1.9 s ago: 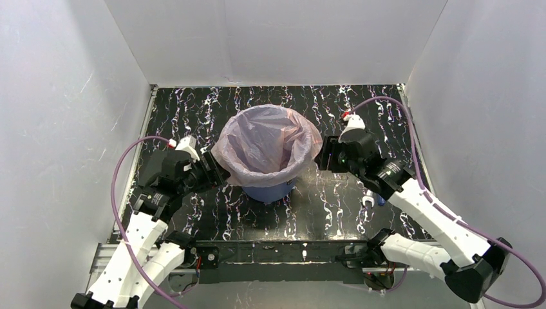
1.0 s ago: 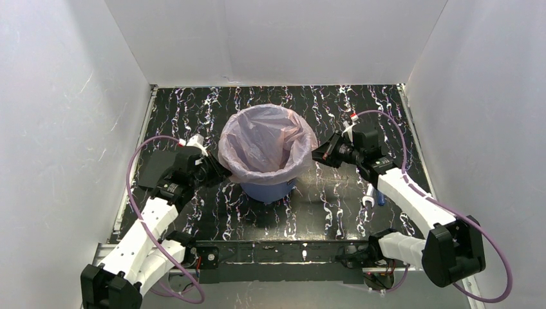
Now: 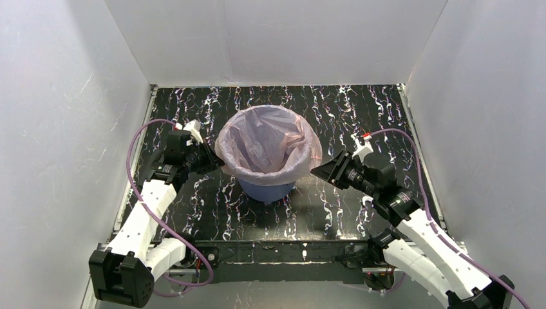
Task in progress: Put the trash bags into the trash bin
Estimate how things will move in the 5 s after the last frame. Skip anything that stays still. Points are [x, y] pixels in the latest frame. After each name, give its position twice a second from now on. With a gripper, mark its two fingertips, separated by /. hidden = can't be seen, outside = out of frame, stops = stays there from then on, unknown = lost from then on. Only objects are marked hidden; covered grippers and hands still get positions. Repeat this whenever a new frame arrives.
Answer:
robot's left gripper: [221, 163]/[222, 162] [222, 163]/[223, 162] [222, 163]/[223, 162] [222, 163]/[223, 163] [223, 163]/[224, 163] [223, 164]/[224, 163] [223, 164]/[224, 163] [222, 164]/[224, 164] [220, 168]/[224, 167] [208, 172]/[224, 168] [205, 168]/[221, 165]
robot's right gripper: [312, 170]/[317, 173] [307, 165]/[310, 173] [307, 166]/[308, 175] [304, 167]/[304, 171] [304, 169]/[304, 174] [302, 168]/[302, 168] [302, 174]/[302, 174] [301, 176]/[305, 183] [317, 147]/[320, 147] [278, 134]/[280, 133] [267, 151]/[270, 148]

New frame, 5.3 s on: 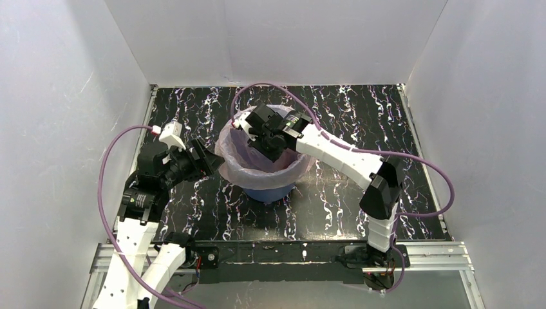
robot's left gripper: [205, 162]/[222, 160] [209, 152]/[227, 149] [215, 153]/[229, 151] [219, 153]/[230, 152] [219, 152]/[230, 152] stops
robot's right gripper: [270, 157]/[272, 154] [269, 171]/[271, 167] [263, 175]/[266, 170] [261, 175]/[265, 168] [263, 155]/[268, 148] [273, 156]/[277, 151] [269, 161]/[274, 154] [259, 152]/[262, 147] [262, 169]/[262, 168] [266, 175]/[267, 173] [257, 159]/[261, 150]

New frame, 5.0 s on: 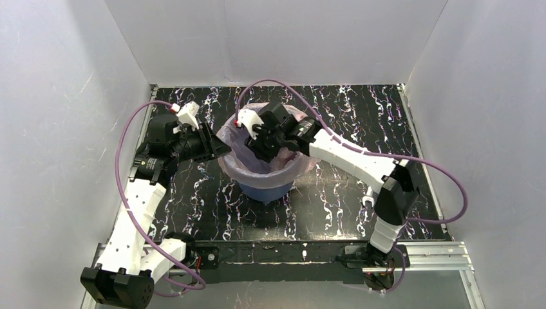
robot's left gripper: [222, 149]/[229, 149] [208, 140]/[228, 141] [250, 118]/[265, 128] [274, 141]/[280, 145] [273, 163]/[275, 164] [276, 169]/[277, 170] [273, 177]/[274, 178] [267, 185]/[268, 186] [264, 158]/[272, 163] [230, 148]/[250, 156] [212, 156]/[236, 161]
robot's right gripper: [257, 157]/[261, 148] [275, 115]/[294, 100] [326, 125]/[345, 127] [317, 131]/[334, 135] [316, 133]/[332, 137] [314, 136]/[330, 141] [314, 137]/[330, 141] [314, 137]/[330, 141] [316, 120]/[328, 120] [289, 105]/[298, 96] [280, 111]/[284, 102]

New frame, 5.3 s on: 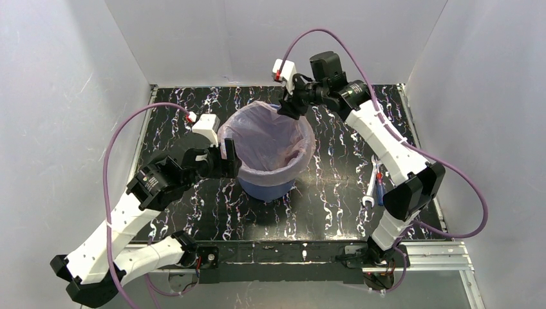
robot's left gripper: [216, 157]/[239, 162] [219, 158]/[240, 162] [226, 157]/[239, 160] [226, 156]/[238, 159] [225, 157]/[240, 160] [220, 158]/[240, 163] [205, 149]/[233, 156] [192, 145]/[214, 140] [206, 154]/[223, 148] [211, 154]/[223, 149] [223, 156]/[224, 155]
robot's right gripper: [277, 112]/[280, 102] [271, 113]/[273, 107] [269, 104]/[269, 104] [275, 93]/[275, 93] [274, 105]/[274, 105] [273, 103]/[282, 96] [304, 96]/[318, 93] [318, 115]/[330, 117] [304, 123]/[315, 127] [303, 130]/[307, 131] [306, 133]/[306, 133]

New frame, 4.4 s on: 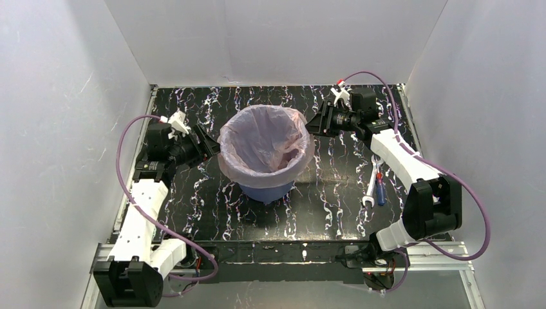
robot's left gripper: [209, 154]/[223, 149] [221, 154]/[224, 153] [225, 162]/[225, 162] [223, 171]/[227, 169] [210, 172]/[224, 167] [214, 174]/[225, 170] [219, 177]/[229, 174] [220, 181]/[229, 177] [224, 172]/[227, 169] [228, 174]/[228, 173] [224, 180]/[229, 177]
robot's right gripper: [302, 129]/[308, 131] [304, 131]/[305, 132] [304, 142]/[305, 142] [304, 140]/[312, 143] [327, 127]/[340, 131] [314, 162]/[316, 163] [294, 176]/[296, 177] [305, 174]/[312, 176] [309, 169]/[317, 171] [307, 167]/[315, 170] [309, 145]/[318, 147]

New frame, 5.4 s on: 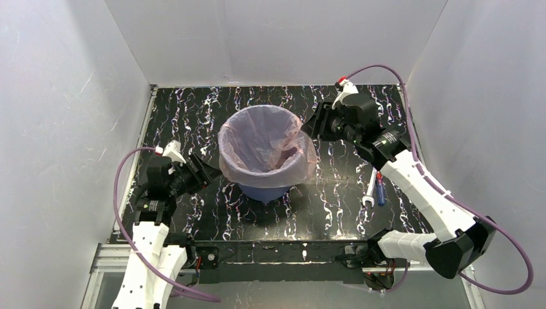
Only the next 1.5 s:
robot's left gripper: [207, 178]/[220, 173] [198, 165]/[217, 160] [174, 167]/[200, 158] [155, 179]/[184, 167]
robot's right gripper: [302, 127]/[314, 128] [300, 131]/[312, 131] [335, 113]/[363, 113] [345, 125]/[371, 128]

